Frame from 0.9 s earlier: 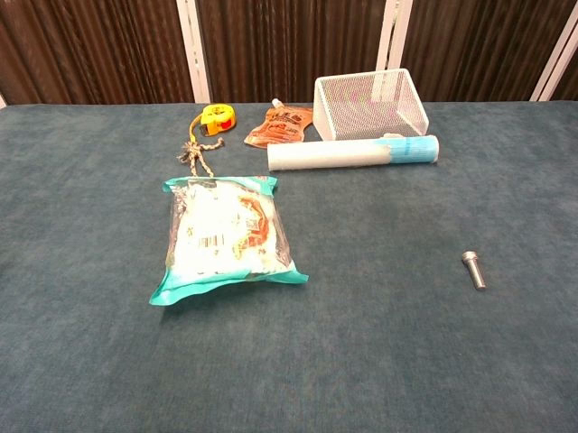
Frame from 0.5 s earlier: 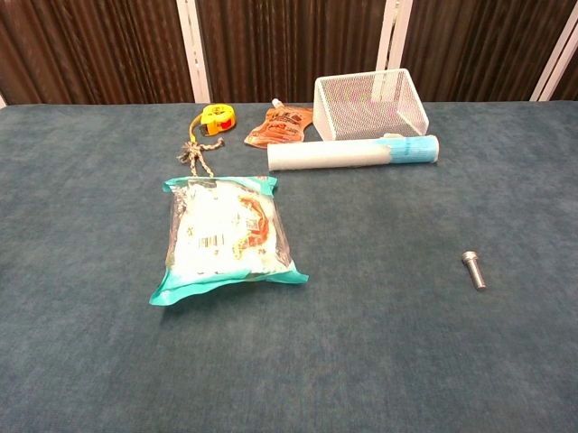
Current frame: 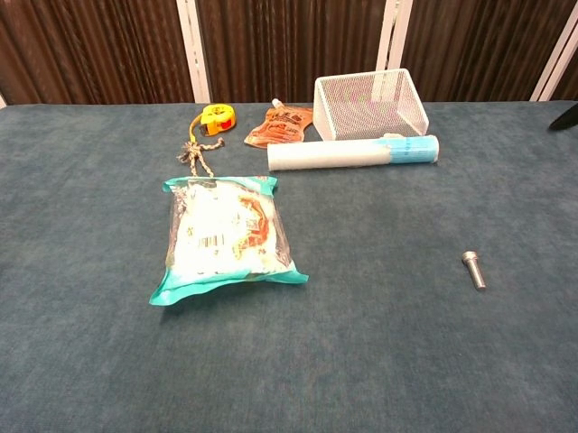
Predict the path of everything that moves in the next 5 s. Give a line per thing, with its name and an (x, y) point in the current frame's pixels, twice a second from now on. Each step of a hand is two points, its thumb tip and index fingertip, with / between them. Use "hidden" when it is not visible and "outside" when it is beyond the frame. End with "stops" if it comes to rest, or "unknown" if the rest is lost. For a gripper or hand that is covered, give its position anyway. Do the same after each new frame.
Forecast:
silver metal bolt: (473, 270) (473, 270) (473, 270) (473, 270) (473, 270) (473, 270) (473, 270) (473, 270) (473, 269) (485, 269) (499, 266)
silver and black robot hand: (576, 185)/(550, 128) (543, 229)/(501, 187) (519, 263)/(470, 233) (514, 281)/(466, 256) (506, 284)/(459, 262) (493, 290)/(452, 272) (484, 294)/(447, 278) (483, 292)/(448, 278) (484, 287)/(455, 275) (485, 286)/(478, 276) (491, 285)/(492, 273)

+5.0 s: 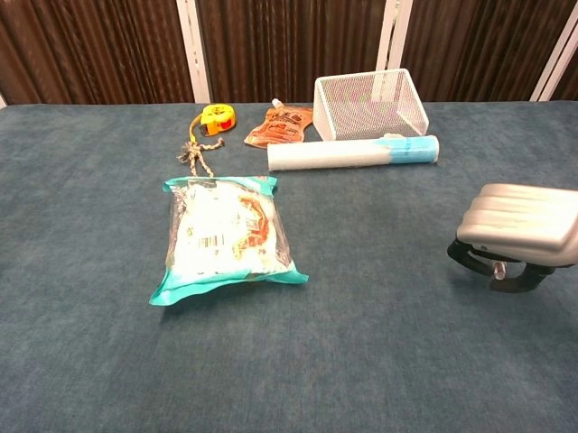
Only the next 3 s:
silver metal bolt: (499, 266) (505, 263) (510, 258) (504, 253) (499, 251) stops
silver and black robot hand: (491, 285)/(492, 273) (503, 276)/(505, 264) (517, 265)/(521, 253) (510, 258)/(514, 246) (505, 255)/(504, 242) outside outside

